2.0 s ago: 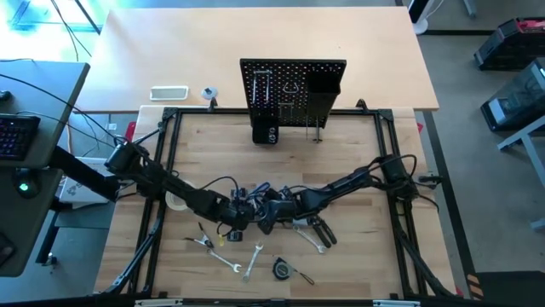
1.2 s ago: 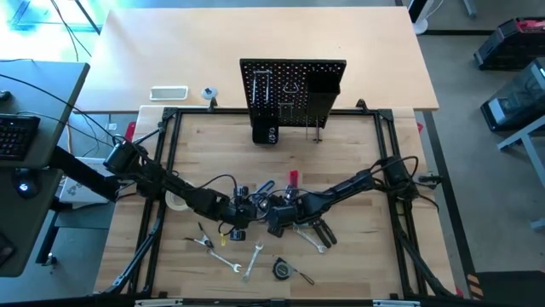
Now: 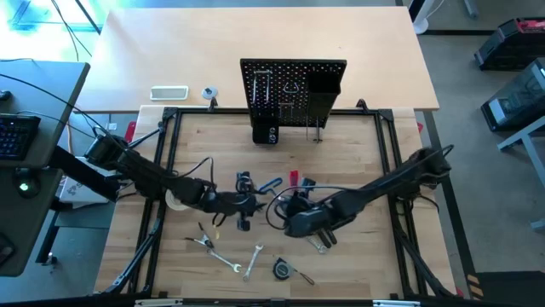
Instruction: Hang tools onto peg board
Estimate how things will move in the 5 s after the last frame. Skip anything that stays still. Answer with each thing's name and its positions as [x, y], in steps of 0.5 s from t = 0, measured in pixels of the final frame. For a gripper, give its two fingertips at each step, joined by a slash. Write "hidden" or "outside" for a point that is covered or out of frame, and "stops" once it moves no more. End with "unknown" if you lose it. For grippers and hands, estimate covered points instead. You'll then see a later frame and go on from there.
small metal socket: hidden [293, 196] [290, 197] [286, 194] [283, 192] [281, 190] [279, 188] [276, 186] [268, 177] [265, 160] [265, 148]
robot's left gripper: [267, 194]/[267, 202] [285, 188]/[284, 197] [285, 185]/[283, 195] [281, 188]/[279, 200] [282, 184]/[279, 202] [281, 186]/[278, 198] [280, 189]/[279, 195] [280, 188]/[279, 195] [271, 174]/[271, 180] [269, 157]/[270, 162] [270, 134]/[272, 139]
robot's right gripper: [281, 203]/[283, 197] [297, 199]/[299, 192] [291, 200]/[293, 193] [289, 196]/[291, 188] [281, 194]/[283, 186] [279, 192]/[280, 184] [278, 192]/[280, 184] [282, 190]/[286, 178] [307, 186]/[312, 176] [322, 187]/[328, 177] [328, 189]/[334, 180]

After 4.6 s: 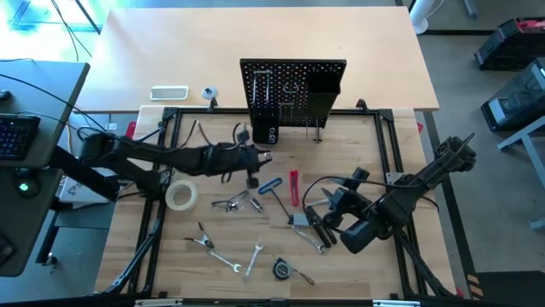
small metal socket: [265, 157] [264, 145] [264, 133] stops
robot's left gripper: [271, 153]/[272, 158] [269, 132]/[271, 136] [266, 125]/[268, 129] [267, 126]/[269, 130] [265, 127]/[267, 131] [266, 127]/[268, 131] [265, 127]/[268, 133] [265, 128]/[268, 135] [260, 126]/[263, 134] [257, 177]/[256, 185] [255, 199]/[252, 207]
robot's right gripper: [323, 188]/[328, 178] [329, 189]/[335, 180] [331, 188]/[337, 180] [331, 188]/[337, 180] [331, 188]/[337, 179] [331, 187]/[337, 179] [330, 188]/[337, 179] [330, 188]/[336, 179] [329, 188]/[336, 179] [307, 205]/[311, 195] [298, 208]/[301, 198]

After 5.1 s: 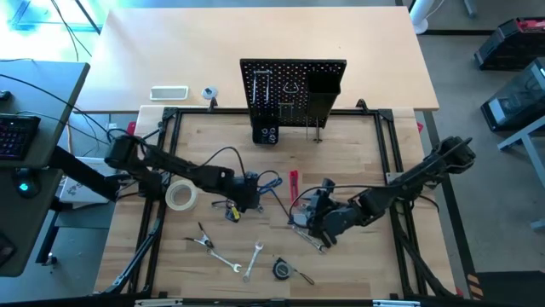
long metal socket: [256, 205] hidden hidden hidden hidden [282, 184] [280, 184] [281, 186] stops
robot's left gripper: [256, 199]/[253, 207] [262, 202]/[259, 207] [276, 201]/[273, 206] [286, 187]/[284, 193] [285, 184]/[282, 191] [287, 185]/[284, 193] [288, 185]/[285, 193] [289, 187]/[286, 194] stops
robot's right gripper: [297, 208]/[300, 198] [297, 205]/[301, 195] [299, 207]/[303, 198] [292, 208]/[295, 199] [285, 202]/[288, 190] [283, 197]/[286, 185] [287, 191]/[292, 180] [287, 192]/[291, 181] [282, 192]/[285, 181] stops

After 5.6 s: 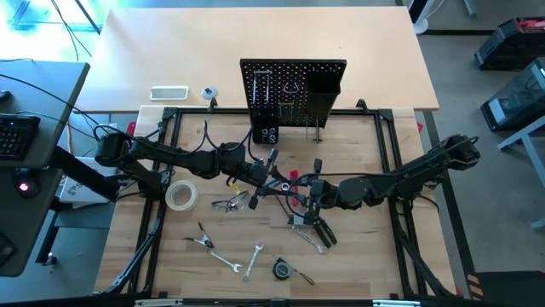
robot's left gripper: [293, 187]/[290, 194] [293, 187]/[291, 194] [294, 185]/[292, 192] [294, 186]/[292, 193] [294, 185]/[292, 192] [295, 180]/[290, 192] [279, 170]/[275, 186] [286, 173]/[282, 188] [287, 178]/[284, 188] [287, 182]/[285, 188] [289, 185]/[287, 190]
robot's right gripper: [282, 188]/[283, 182] [289, 187]/[294, 174] [293, 198]/[298, 185] [283, 194]/[287, 180] [283, 190]/[285, 182] stops

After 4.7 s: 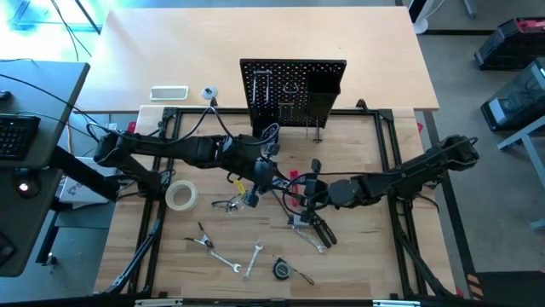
long metal socket: [284, 183] [284, 184] [284, 185] [280, 183] [272, 179] [263, 171] [259, 159] [255, 147] [261, 137] stops
robot's left gripper: [288, 183]/[286, 188] [289, 185]/[287, 191] [289, 185]/[286, 190] [285, 182]/[283, 187] [275, 177]/[274, 182] [266, 168]/[264, 174] [244, 148]/[244, 153] [252, 142]/[253, 146] [263, 135]/[264, 139] stops
robot's right gripper: [282, 189]/[284, 182] [282, 189]/[284, 182] [283, 190]/[285, 182] [286, 190]/[289, 181] [294, 187]/[298, 178] [311, 186]/[316, 177] stops

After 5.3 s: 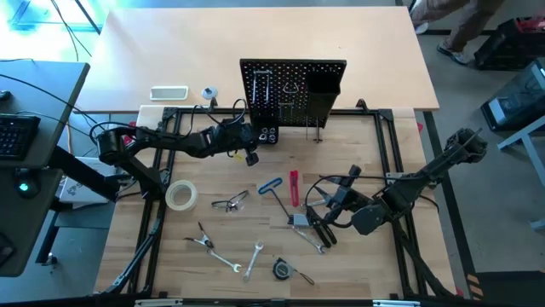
robot's left gripper: [263, 136]/[265, 140] [262, 135]/[264, 138] [266, 138]/[267, 142] [266, 136]/[268, 142] [263, 133]/[266, 142] [246, 150]/[248, 160] [245, 187]/[245, 198] [244, 194]/[244, 204] [247, 194]/[248, 205] [251, 196]/[252, 207] [256, 202]/[257, 213]
robot's right gripper: [315, 185]/[319, 176] [314, 185]/[319, 176] [314, 185]/[319, 176] [315, 185]/[319, 176] [315, 185]/[320, 176] [313, 196]/[317, 187] [290, 203]/[293, 195] [275, 198]/[277, 191] [285, 215]/[285, 207] [297, 223]/[297, 215] [300, 228]/[299, 215]

